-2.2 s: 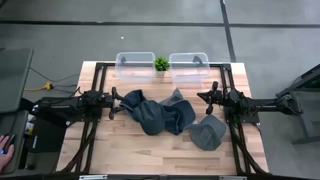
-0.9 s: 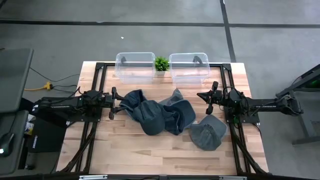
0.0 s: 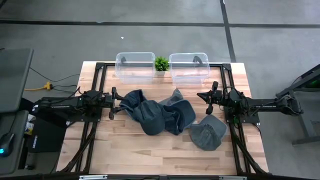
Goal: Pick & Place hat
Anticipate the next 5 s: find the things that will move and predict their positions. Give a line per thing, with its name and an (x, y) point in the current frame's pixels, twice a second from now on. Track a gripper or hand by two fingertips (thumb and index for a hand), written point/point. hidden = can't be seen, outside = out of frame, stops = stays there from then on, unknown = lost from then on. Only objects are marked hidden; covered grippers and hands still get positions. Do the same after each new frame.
robot's right gripper: (197, 94)/(197, 94) (197, 94)/(197, 94) (197, 94)/(197, 94) (197, 94)/(197, 94) (197, 91)/(197, 91) (198, 93)/(199, 89) (202, 94)/(203, 89) (201, 99)/(202, 94) (206, 108)/(208, 103) (215, 121)/(218, 118) (218, 130)/(222, 127)

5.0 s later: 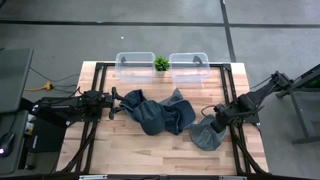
gray baseball cap: (208, 132) (208, 132) (208, 132) (207, 132) (207, 132) (207, 132) (205, 130) (203, 128) (204, 128) (208, 128) (211, 122)
robot's right gripper: (218, 130)/(222, 127) (220, 145)/(226, 144) (219, 145)/(228, 143) (213, 142)/(222, 141) (215, 143)/(225, 142) (213, 141)/(223, 140) (209, 132)/(219, 132) (209, 130)/(217, 129) (214, 130)/(215, 130) (218, 130)/(219, 130) (220, 125)/(220, 125)

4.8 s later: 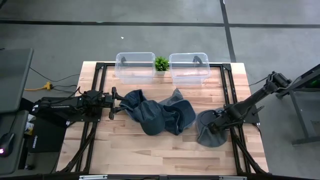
gray baseball cap: (212, 127) (209, 114) (205, 99) (196, 84) (188, 72) (192, 63) (193, 60) (191, 62) (188, 65) (185, 66) (186, 69)
blue denim cap: (178, 117) (175, 112) stops
hand on the right: outside outside outside outside outside outside outside (225, 177)/(233, 170) (215, 172)/(222, 165) (210, 170)/(216, 164) (210, 168)/(217, 163)
robot's right gripper: (221, 128)/(222, 127) (216, 116)/(216, 116) (217, 100)/(217, 99) (209, 81)/(210, 80) (202, 64)/(202, 63) (206, 54)/(206, 53) (204, 51)/(204, 50) (202, 52)/(202, 51) (196, 57)/(196, 56) (192, 59)/(192, 59) (194, 62)/(193, 62)

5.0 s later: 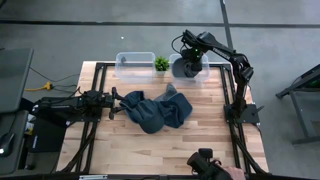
hand on the right: (210, 168)/(217, 163) (210, 168)/(219, 161) (210, 168)/(221, 159) (208, 173)/(220, 164) (206, 179)/(218, 172) outside outside outside outside outside outside
robot's right gripper: (194, 62)/(193, 62) (196, 64)/(196, 62) (197, 62)/(197, 57) (195, 64)/(195, 57) (194, 68)/(195, 60) (188, 83)/(187, 76) (184, 95)/(183, 88) (182, 104)/(181, 96) (185, 117)/(184, 110) (189, 127)/(187, 120) (188, 127)/(183, 122)

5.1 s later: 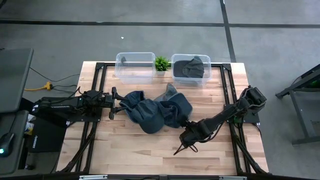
blue denim cap: (175, 110) (175, 110) (175, 110) (175, 110) (175, 109) (174, 107) (174, 106) (174, 105) (180, 107) (185, 107) (180, 102)
gray baseball cap: (171, 102) (171, 102) (171, 102) (171, 102) (171, 102) (170, 100) (169, 100) (169, 99) (174, 101) (178, 102) (178, 102)
robot's right gripper: (186, 126)/(181, 121) (184, 126)/(178, 125) (181, 126)/(176, 124) (183, 125)/(177, 123) (182, 121)/(176, 119) (182, 116)/(178, 114) (181, 115)/(180, 115) (181, 115)/(180, 115) (188, 116)/(187, 116) (191, 115)/(191, 114) (186, 112)/(186, 112)

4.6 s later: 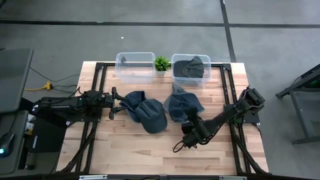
blue denim cap: (186, 107) (178, 101) (171, 96) (158, 83) (155, 75) (154, 76) (153, 77) (152, 78) (151, 80) (150, 82) (148, 85)
robot's left gripper: (129, 100)/(128, 108) (129, 100)/(128, 108) (129, 100)/(128, 108) (129, 100)/(128, 108) (129, 100)/(128, 108) (129, 100)/(128, 108) (128, 98)/(128, 105) (128, 97)/(128, 104) (126, 90)/(127, 98) (127, 88)/(129, 95) (131, 88)/(133, 94)
robot's right gripper: (190, 114)/(190, 114) (184, 111)/(184, 111) (176, 104)/(176, 104) (166, 93)/(166, 92) (163, 85)/(163, 85) (162, 87)/(162, 87) (162, 87)/(162, 87) (162, 87)/(162, 87) (160, 89)/(160, 89) (159, 92)/(159, 92) (157, 95)/(157, 94)

